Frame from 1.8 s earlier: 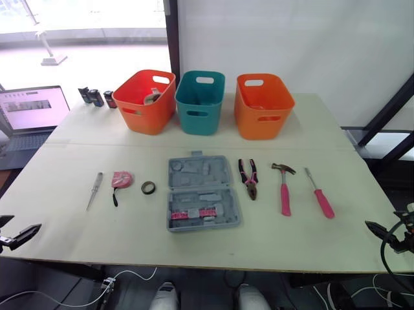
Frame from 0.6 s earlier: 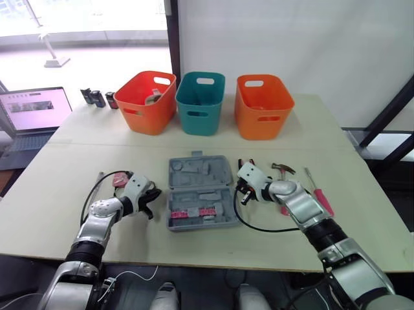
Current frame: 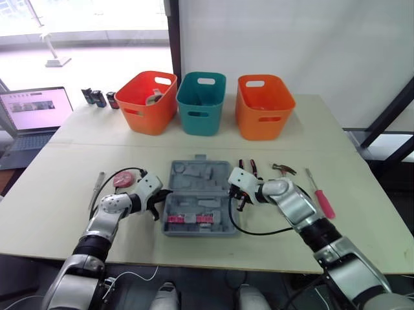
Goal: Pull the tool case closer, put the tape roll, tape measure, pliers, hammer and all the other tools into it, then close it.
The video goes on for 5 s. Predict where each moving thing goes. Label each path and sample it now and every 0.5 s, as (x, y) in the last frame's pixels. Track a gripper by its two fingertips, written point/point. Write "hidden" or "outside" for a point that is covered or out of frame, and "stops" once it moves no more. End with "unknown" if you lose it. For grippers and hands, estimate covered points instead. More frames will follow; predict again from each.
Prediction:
grey tool case: (201, 197) (201, 224) (201, 235) stops
left gripper: (170, 191)/(173, 192) (168, 215)/(171, 217) (167, 224)/(170, 226) (169, 224)/(172, 226) (172, 223)/(176, 226) (94, 220)/(106, 223) (11, 214)/(34, 218) (17, 210)/(44, 215) (61, 184)/(84, 193) (120, 172)/(129, 191) (149, 182)/(152, 203)
right gripper: (232, 191)/(229, 193) (235, 216)/(233, 219) (236, 227)/(233, 229) (238, 228)/(235, 231) (241, 228)/(238, 231) (310, 214)/(297, 223) (380, 206)/(357, 222) (372, 209)/(350, 223) (298, 188)/(280, 207) (238, 181)/(224, 206) (239, 183)/(222, 205)

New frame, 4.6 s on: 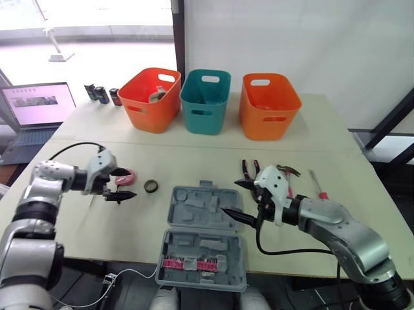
black tape roll: (149, 187) (149, 187) (151, 187) (165, 187) (180, 187) (182, 189) (182, 192) stops
left gripper: (131, 173)/(137, 194) (154, 185)/(155, 205) (155, 187)/(154, 192) (168, 187)/(167, 192) (180, 188)/(179, 192) (184, 186)/(181, 194) (184, 183)/(181, 197) (185, 180)/(180, 200) (184, 179)/(185, 187) (182, 187)/(184, 194) (183, 189)/(184, 196)
right gripper: (234, 182)/(220, 207) (240, 183)/(223, 205) (245, 187)/(226, 207) (245, 188)/(225, 208) (245, 189)/(225, 208) (246, 190)/(226, 209) (248, 191)/(227, 209) stops

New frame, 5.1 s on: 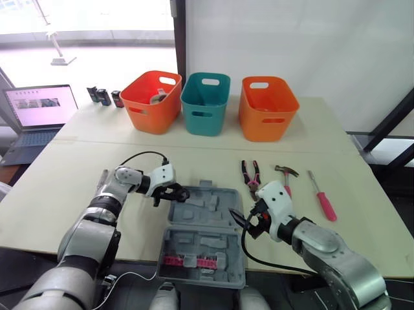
left gripper: (184, 189)/(184, 196) (186, 184)/(186, 192) (188, 191)/(187, 198) (164, 177)/(168, 185) (47, 194)/(68, 205) (8, 211)/(35, 221) (7, 211)/(35, 220) (33, 203)/(60, 210) (70, 197)/(95, 203) (107, 191)/(131, 195) (111, 189)/(131, 186)
right gripper: (250, 192)/(228, 209) (247, 188)/(227, 207) (247, 189)/(227, 208) (271, 187)/(249, 205) (363, 202)/(336, 213) (389, 208)/(362, 217) (387, 207)/(360, 217) (344, 202)/(322, 219) (281, 196)/(267, 223) (218, 191)/(211, 228) (210, 190)/(204, 228)

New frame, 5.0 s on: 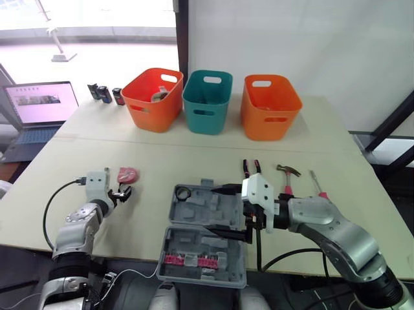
pink tape measure: (124, 180) (128, 176) (133, 203) (133, 231) (134, 231) (135, 231) (135, 231) (136, 226) (145, 216) (181, 195) (185, 197)
left gripper: (111, 189)/(131, 186) (120, 184)/(126, 183) (125, 215)/(129, 215) (125, 244)/(130, 245) (120, 234)/(135, 248) (121, 215)/(125, 240) (132, 216)/(133, 245) (135, 213)/(137, 237) (145, 204)/(145, 228) (181, 181)/(178, 210) (186, 182)/(184, 211)
right gripper: (210, 190)/(204, 228) (209, 190)/(201, 226) (215, 191)/(207, 227) (221, 191)/(212, 224) (222, 188)/(212, 222) (223, 187)/(212, 220) (227, 189)/(215, 222) (229, 191)/(216, 223) (223, 195)/(213, 222) (193, 206)/(188, 213) (185, 192)/(180, 195)

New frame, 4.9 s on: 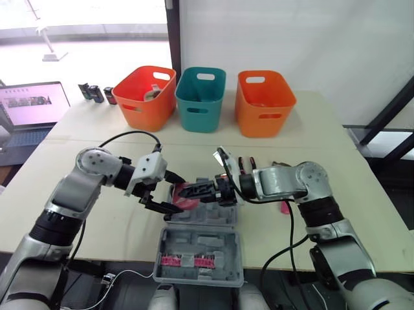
pink tape measure: (186, 196) (198, 197) (237, 198) (265, 210) (271, 233) (272, 235) (272, 235) (272, 235) (269, 236) (258, 222) (237, 204)
left gripper: (186, 181)/(184, 211) (180, 186)/(179, 215) (165, 196)/(164, 225) (155, 203)/(155, 232) (157, 203)/(158, 232) (159, 201)/(160, 231) (159, 202)/(160, 232) (160, 205)/(161, 235) (159, 205)/(161, 235) (158, 204)/(160, 233) (157, 201)/(159, 229)
right gripper: (183, 192)/(178, 194) (201, 194)/(196, 195) (241, 197)/(236, 195) (269, 209)/(265, 206) (272, 230)/(265, 226) (277, 223)/(266, 224) (281, 216)/(279, 243) (272, 221)/(279, 252) (270, 222)/(275, 248) (261, 208)/(264, 233) (240, 194)/(242, 214)

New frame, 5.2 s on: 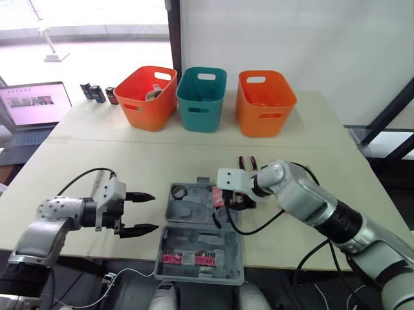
right gripper: (227, 190)/(228, 207) (227, 191)/(228, 206) (226, 192)/(226, 211) (226, 191)/(224, 208) (226, 190)/(222, 204) (226, 189)/(220, 200) (226, 187)/(219, 199) (226, 186)/(219, 198) (228, 190)/(224, 199) (230, 194)/(228, 200) (232, 197)/(231, 201)

